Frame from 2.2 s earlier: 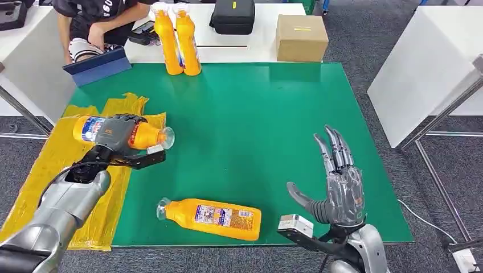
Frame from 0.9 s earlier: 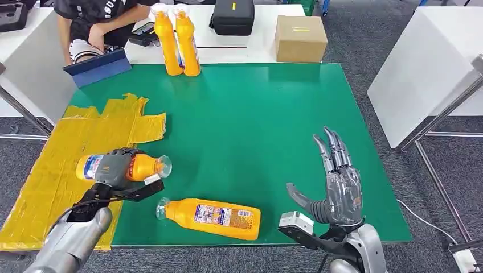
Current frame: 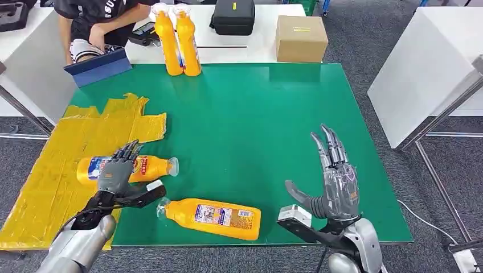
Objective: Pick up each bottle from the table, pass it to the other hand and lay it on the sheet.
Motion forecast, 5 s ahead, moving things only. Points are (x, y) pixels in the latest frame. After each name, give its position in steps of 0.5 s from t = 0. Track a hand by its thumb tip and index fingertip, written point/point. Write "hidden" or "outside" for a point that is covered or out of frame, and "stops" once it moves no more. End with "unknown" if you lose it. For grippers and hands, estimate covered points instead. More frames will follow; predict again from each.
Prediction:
orange detergent bottle: (127, 168) (127, 168) (127, 168) (127, 168) (127, 168) (127, 168) (126, 166) (118, 132) (100, 34) (142, 41) (143, 44)
orange detergent bottle: (211, 217) (211, 217) (211, 217) (211, 217) (211, 217) (211, 217) (211, 216) (210, 212) (207, 208) (205, 203) (206, 196)
left robot hand: (143, 186)/(143, 145) (151, 181)/(134, 137) (141, 166)/(105, 120) (138, 161)/(97, 115) (142, 161)/(100, 114) (146, 159)/(104, 111) (148, 157)/(106, 108) (149, 157)/(106, 108) (149, 159)/(107, 109) (153, 158)/(111, 108) (155, 157)/(114, 107)
right robot hand: (287, 181)/(312, 133) (277, 192)/(301, 142) (268, 197)/(293, 146) (251, 207)/(273, 154) (235, 218)/(250, 167) (230, 222)/(242, 178) (229, 225)/(241, 183) (230, 228)/(235, 180) (227, 224)/(226, 177) (227, 219)/(229, 175) (230, 213)/(232, 169)
human hand on the left: (72, 59)/(68, 65) (72, 59)/(68, 65) (71, 59)/(68, 65) (67, 63)/(67, 70) (54, 68)/(54, 76) (63, 97)/(56, 107) (112, 145)/(97, 159) (108, 117)/(95, 133) (105, 49)/(118, 60) (138, 43)/(146, 52) (129, 34)/(135, 46)
human hand on the right: (104, 44)/(98, 50) (104, 44)/(98, 50) (104, 44)/(98, 50) (105, 45)/(98, 50) (105, 45)/(99, 51) (104, 46)/(98, 51) (102, 47)/(96, 51) (100, 46)/(93, 50) (95, 44)/(88, 49) (99, 45)/(94, 49) (101, 43)/(95, 47)

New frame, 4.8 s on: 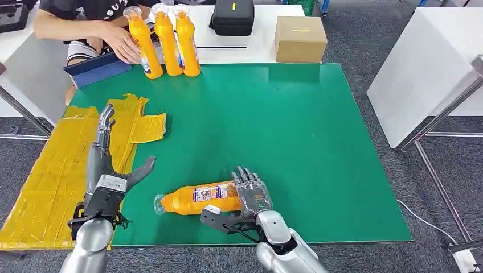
orange detergent bottle: (205, 198) (208, 193) (208, 193) (206, 192) (209, 187) (217, 174) (232, 140) (246, 120) (237, 113) (208, 118) (200, 122)
left robot hand: (154, 157)/(112, 107) (156, 157)/(115, 108) (158, 158)/(117, 108) (159, 158)/(120, 109) (160, 159)/(120, 109) (159, 159)/(121, 110) (160, 157)/(125, 110) (168, 154)/(136, 107) (197, 154)/(178, 104) (226, 158)/(213, 107) (228, 157)/(221, 104)
right robot hand: (229, 215)/(232, 173) (233, 209)/(230, 164) (233, 209)/(228, 164) (232, 207)/(224, 169) (233, 202)/(226, 169) (237, 192)/(235, 160) (242, 166)/(254, 135) (244, 152)/(266, 123) (234, 145)/(257, 115) (216, 148)/(233, 111) (213, 153)/(225, 114)
human hand on the left: (134, 38)/(141, 51) (123, 29)/(127, 38) (123, 35)/(129, 41) stops
human hand on the right: (101, 47)/(96, 51) (100, 37)/(94, 40) stops

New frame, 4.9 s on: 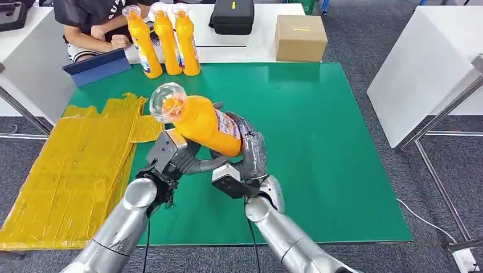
orange detergent bottle: (201, 122) (198, 123) (190, 120) (202, 119) (210, 117) (223, 97) (241, 76) (224, 75) (185, 97) (165, 114) (157, 119)
left robot hand: (229, 158)/(222, 105) (223, 154)/(215, 99) (209, 148)/(199, 94) (186, 127)/(178, 86) (180, 121)/(173, 85) (184, 122)/(178, 89) (187, 125)/(180, 92) (197, 130)/(189, 93) (199, 131)/(189, 92) (196, 129)/(186, 93) (191, 131)/(181, 97)
right robot hand: (213, 153)/(225, 113) (214, 155)/(223, 115) (210, 153)/(221, 114) (215, 151)/(229, 114) (223, 148)/(237, 111) (234, 131)/(252, 94) (247, 112)/(269, 76) (230, 114)/(251, 79) (203, 136)/(215, 95) (191, 146)/(198, 105) (185, 151)/(190, 110)

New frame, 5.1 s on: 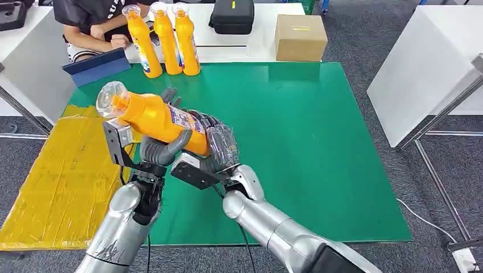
orange detergent bottle: (156, 120) (154, 122) (151, 122) (145, 122) (143, 123) (142, 124) (120, 119) (100, 115) (97, 115) (110, 116) (147, 131)
left robot hand: (189, 131)/(180, 97) (188, 132)/(178, 99) (186, 132)/(176, 101) (181, 131)/(174, 103) (180, 131)/(169, 106) (179, 132)/(167, 106) (158, 124)/(140, 100) (140, 117)/(116, 95) (136, 118)/(106, 92) (135, 126)/(115, 93) (147, 149)/(161, 115)
right robot hand: (183, 152)/(189, 111) (181, 153)/(185, 113) (179, 153)/(182, 114) (174, 155)/(177, 115) (173, 155)/(175, 115) (172, 155)/(176, 115) (172, 173)/(183, 123) (181, 187)/(201, 130) (208, 187)/(238, 130) (230, 184)/(270, 132) (291, 177)/(348, 138)

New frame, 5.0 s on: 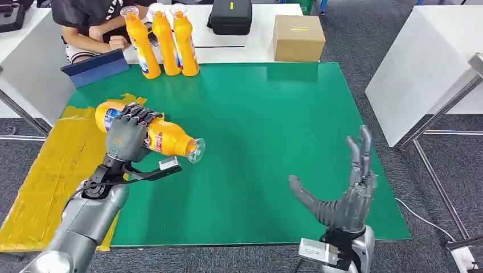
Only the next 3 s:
orange detergent bottle: (147, 131) (147, 150) (133, 147) (128, 149) (137, 150) (140, 146) (142, 143)
left robot hand: (147, 149)/(161, 115) (147, 164)/(158, 135) (136, 160)/(145, 132) (131, 161)/(139, 134) (137, 160)/(143, 128) (139, 149)/(140, 116) (140, 138)/(137, 103)
right robot hand: (291, 177)/(348, 138) (300, 184)/(356, 145) (297, 176)/(352, 136) (294, 174)/(344, 133) (292, 175)/(340, 133) (291, 174)/(338, 131) (289, 173)/(337, 128)
human hand on the left: (119, 39)/(126, 44) (120, 39)/(127, 44) (122, 38)/(128, 44) (122, 38)/(128, 44) (122, 38)/(128, 44) (112, 42)/(118, 48) (103, 45)/(108, 51)

